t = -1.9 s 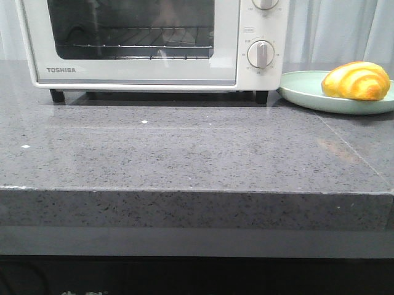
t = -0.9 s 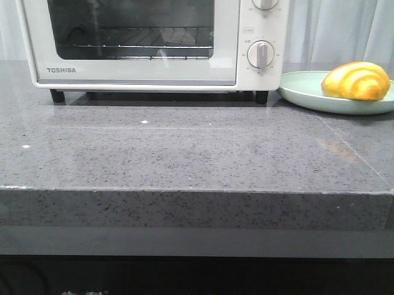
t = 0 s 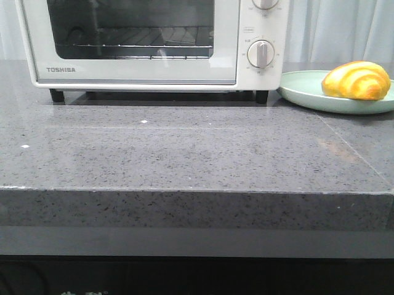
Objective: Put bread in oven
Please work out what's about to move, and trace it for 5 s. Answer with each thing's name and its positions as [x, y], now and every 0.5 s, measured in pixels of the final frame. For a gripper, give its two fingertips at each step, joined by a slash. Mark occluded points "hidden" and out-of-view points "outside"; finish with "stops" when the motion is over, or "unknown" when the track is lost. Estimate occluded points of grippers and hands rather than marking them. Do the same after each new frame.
white oven door with glass window: [133, 34] [133, 34] [133, 34] [133, 34] [132, 35] [129, 58] [126, 84] [123, 105] stops
robot's left gripper: outside outside outside outside outside [109, 1]/[109, 1] outside outside outside stops
robot's right gripper: outside outside outside outside outside outside outside outside [377, 18]/outside [351, 47]/[392, 68] [350, 64]/[386, 82]

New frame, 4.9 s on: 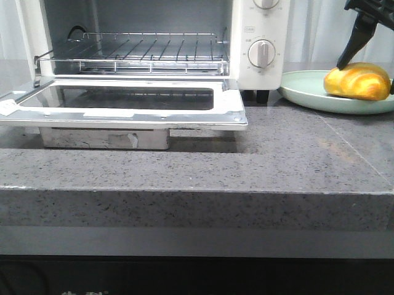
golden croissant bread: [358, 82] [357, 80] [287, 58] [216, 35] [145, 13] [141, 26] [139, 36] stops
robot's right gripper: [348, 64]/[388, 84] [354, 64]/[382, 78] outside outside outside/[169, 3] [135, 7]/[162, 21] [130, 1]/[167, 21] outside outside outside outside

